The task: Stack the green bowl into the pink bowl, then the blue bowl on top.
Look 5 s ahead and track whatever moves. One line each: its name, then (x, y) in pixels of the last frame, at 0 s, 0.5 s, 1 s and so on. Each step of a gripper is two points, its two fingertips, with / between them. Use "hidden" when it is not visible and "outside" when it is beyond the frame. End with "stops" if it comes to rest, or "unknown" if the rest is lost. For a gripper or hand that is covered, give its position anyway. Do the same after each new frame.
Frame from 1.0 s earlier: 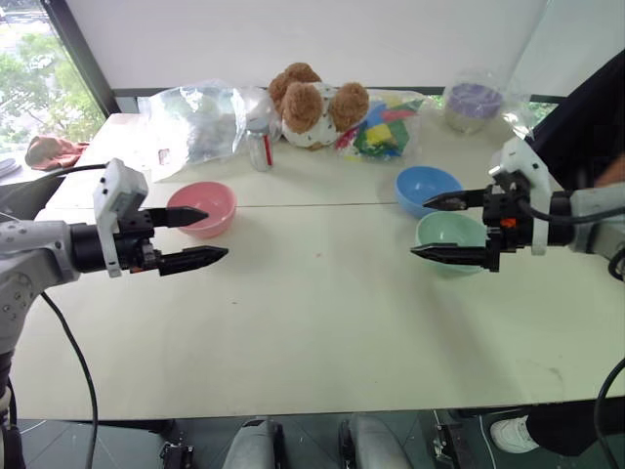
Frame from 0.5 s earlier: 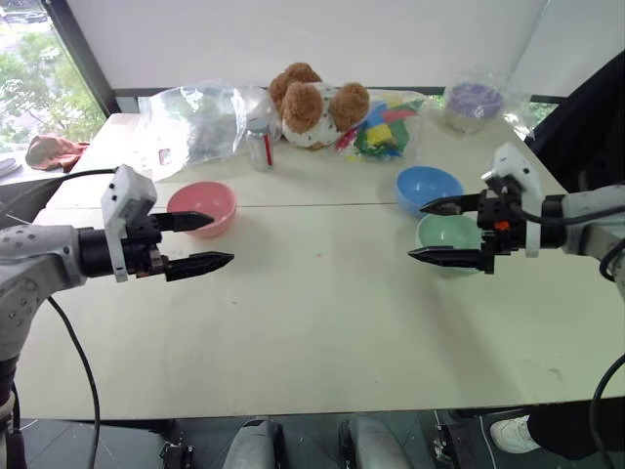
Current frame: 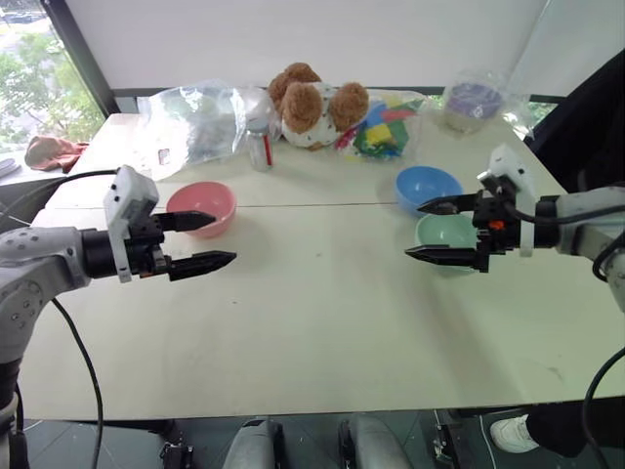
pink bowl: (202, 209) (202, 209) (202, 209) (224, 205) (293, 237) (348, 265) (342, 268) (362, 268) (349, 264) stops
green bowl: (455, 242) (455, 242) (455, 242) (455, 242) (455, 242) (455, 242) (455, 242) (455, 242) (455, 242) (461, 239) (435, 208)
left gripper: (217, 219)/(237, 255) (187, 206)/(212, 241) (201, 221)/(227, 241) (238, 225)/(244, 230) (292, 243)/(282, 267) (337, 255)/(315, 291) (322, 161)/(322, 205) (257, 226)/(257, 267) (249, 243)/(253, 283) (250, 241)/(256, 282) (245, 239)/(253, 280)
right gripper: (416, 209)/(404, 251) (399, 209)/(388, 252) (366, 205)/(359, 255) (382, 204)/(372, 253) (411, 213)/(396, 260) (434, 220)/(415, 265) (430, 217)/(412, 262) (435, 221)/(420, 264) (459, 231)/(437, 267) (442, 250)/(428, 269) (431, 237)/(422, 244)

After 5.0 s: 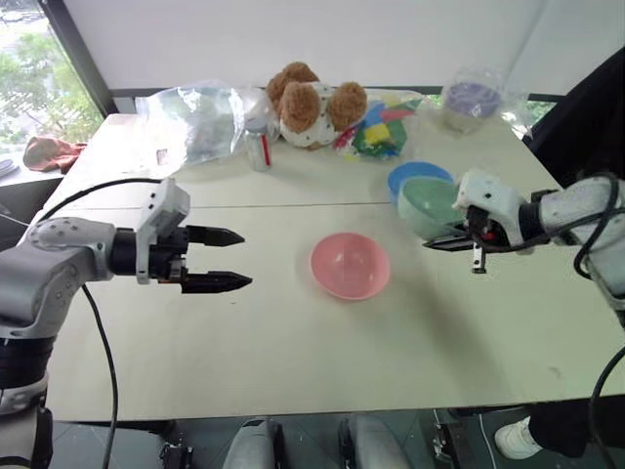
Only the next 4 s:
green bowl: (435, 208) (361, 247) (355, 255) (350, 263) stops
blue bowl: (421, 188) (425, 189) (421, 188) (418, 188) (415, 187) (422, 174) (379, 220) (363, 243) (353, 260)
left gripper: (245, 239)/(253, 280) (243, 235)/(252, 276) (242, 234)/(251, 274) (241, 233)/(251, 272) (240, 237)/(252, 277) (237, 228)/(249, 269) (237, 208)/(247, 253) (235, 213)/(245, 257) (230, 218)/(242, 261)
right gripper: (431, 237)/(422, 244) (372, 265)/(360, 286) (397, 222)/(383, 251) (422, 179)/(406, 215) (407, 201)/(397, 224) (403, 194)/(400, 202) (396, 237)/(389, 256) (381, 234)/(387, 264) (368, 217)/(391, 260)

